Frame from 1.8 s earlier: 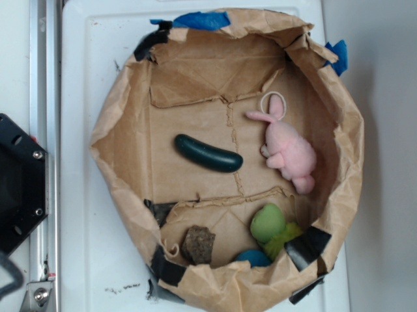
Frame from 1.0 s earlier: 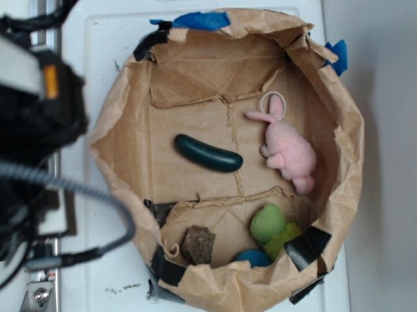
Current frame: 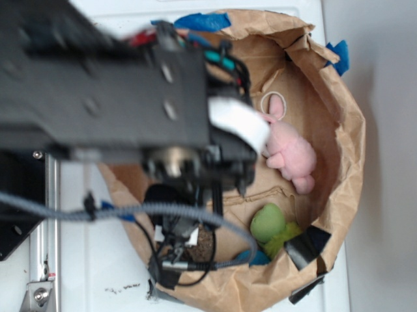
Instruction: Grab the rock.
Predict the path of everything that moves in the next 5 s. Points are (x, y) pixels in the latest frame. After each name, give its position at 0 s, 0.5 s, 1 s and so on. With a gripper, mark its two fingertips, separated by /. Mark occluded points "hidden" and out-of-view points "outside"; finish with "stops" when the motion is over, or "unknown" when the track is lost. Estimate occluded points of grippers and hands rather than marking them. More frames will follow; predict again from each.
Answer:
brown rock: (199, 245) (199, 245) (199, 245) hidden hidden hidden hidden hidden hidden hidden (194, 255)
blue ball: (253, 267) (253, 267) (253, 267) (252, 268) (250, 269) (248, 269) (248, 271) (248, 270) (241, 262) (232, 257) (218, 228)
robot's right gripper: (195, 160)/(185, 234) (209, 171)/(196, 237) (215, 144)/(206, 208) (225, 193)/(208, 253) (222, 216)/(203, 274) (211, 233)/(187, 290) (212, 244)/(187, 301) (213, 250)/(186, 305) (216, 251)/(192, 298) (208, 257)/(192, 289) (199, 223)/(186, 247)

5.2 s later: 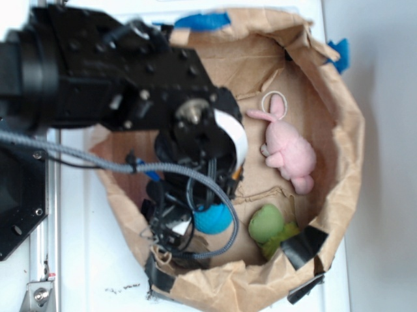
brown rock: (194, 255) (207, 263) (207, 264) (207, 264) (207, 264) (207, 264) (207, 264) (207, 264) hidden hidden hidden
blue ball: (212, 214) (233, 213) (229, 227) (228, 234) (229, 234) hidden (229, 235) (228, 235) hidden hidden hidden
robot's right gripper: (197, 213)/(181, 243) (205, 196)/(175, 252) (207, 197)/(180, 253) (205, 219)/(175, 274) (222, 217)/(174, 261) (223, 219)/(173, 261) (245, 224)/(184, 246) (260, 262)/(196, 270) (247, 304)/(183, 298) (235, 305)/(173, 293) (225, 304)/(171, 285)

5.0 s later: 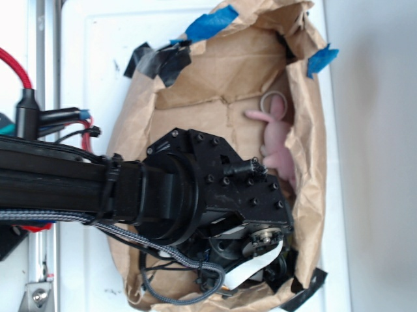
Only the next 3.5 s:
blue ball: hidden hidden hidden hidden (231, 252) (219, 286) stops
dark green cucumber: hidden hidden (197, 151) (197, 151) hidden (198, 164) stops
brown paper bag: (222, 161) (222, 161) (225, 159) (230, 160) (233, 170) stops
pink plush bunny: (287, 148) (287, 148) (287, 148) (288, 149) (289, 158) stops
green plush toy: hidden (273, 234) (272, 235) (274, 237) (278, 246) stops
robot's right gripper: (225, 304)/(171, 285) (222, 300)/(178, 285) (210, 302)/(169, 291) (207, 297)/(164, 296) (202, 237)/(164, 263) (188, 176)/(172, 218) (181, 162)/(176, 208) (207, 126)/(204, 175)

